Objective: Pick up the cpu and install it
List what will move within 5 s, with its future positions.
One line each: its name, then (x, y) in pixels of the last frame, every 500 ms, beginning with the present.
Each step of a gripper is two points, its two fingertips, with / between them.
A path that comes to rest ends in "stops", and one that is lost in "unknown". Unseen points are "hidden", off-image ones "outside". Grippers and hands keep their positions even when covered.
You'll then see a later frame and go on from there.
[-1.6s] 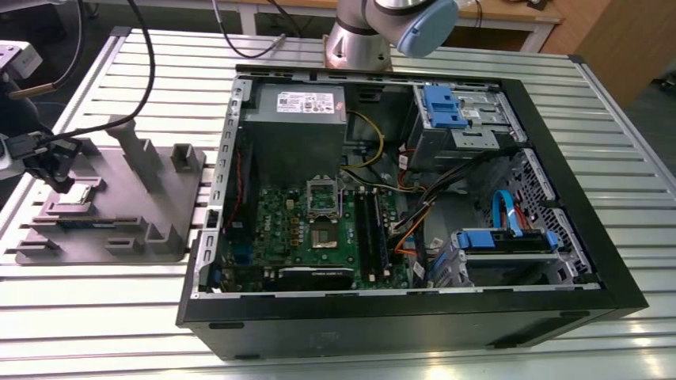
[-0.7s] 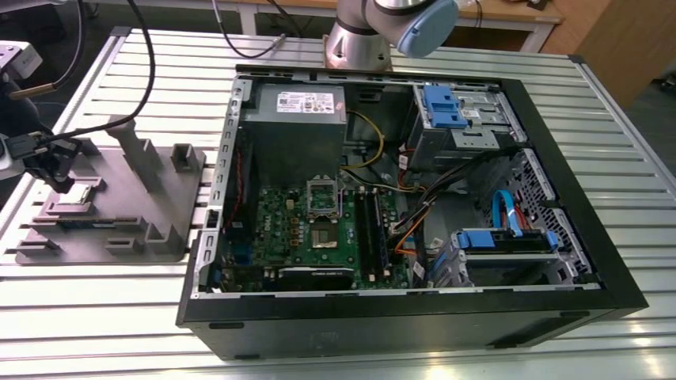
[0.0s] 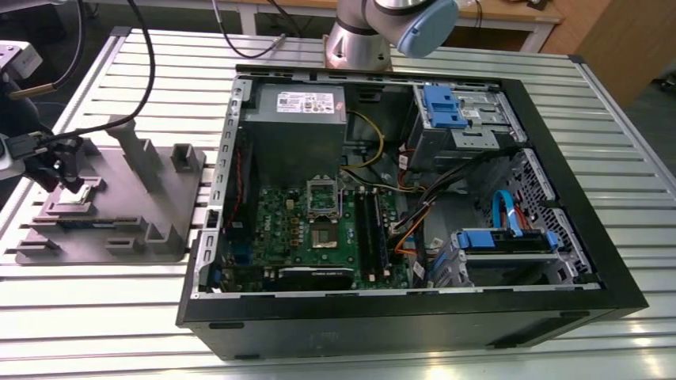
gripper: (79, 200)/(65, 200) (86, 199)/(56, 199) (90, 198)/(51, 198) (91, 200)/(53, 199) (94, 203)/(57, 202) (96, 205)/(59, 204) stops

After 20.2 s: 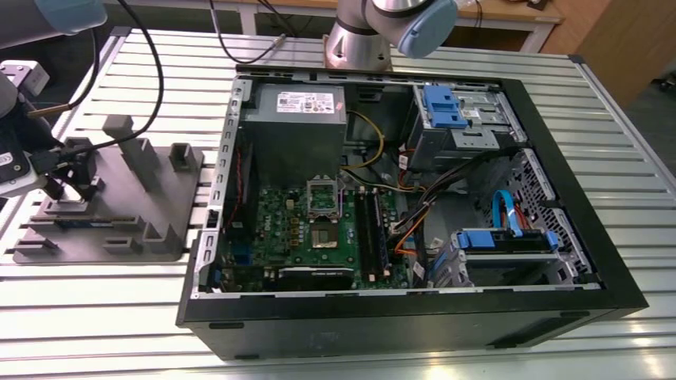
silver square CPU chip: (72, 193) (71, 193) (70, 192) (67, 189) (66, 188) (65, 188) (64, 186) (63, 185) (61, 184) (60, 183) (55, 177)
gripper: (93, 206)/(68, 207) (93, 206)/(68, 207) (92, 205)/(66, 205) (89, 202)/(63, 203) (88, 201)/(62, 201) (88, 200)/(62, 201) (86, 198)/(59, 199) (83, 195)/(56, 196) stops

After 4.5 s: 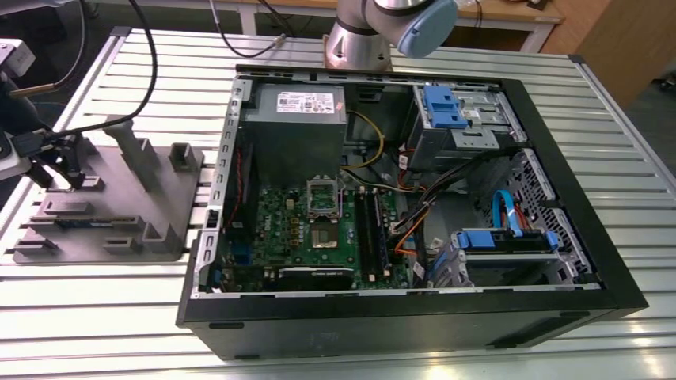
silver square CPU chip: (60, 183) (55, 177) (50, 172) (45, 167) (39, 160) (32, 154) (29, 150) (27, 148) (23, 144) (19, 139) (18, 138)
gripper: (83, 195)/(56, 196) (82, 194)/(55, 195) (77, 188)/(49, 189) (70, 181)/(42, 182) (63, 174)/(34, 174) (57, 166)/(27, 167) (55, 164)/(24, 164) (53, 163)/(23, 164) (49, 158)/(18, 159) (45, 154)/(14, 154) (45, 153)/(14, 154)

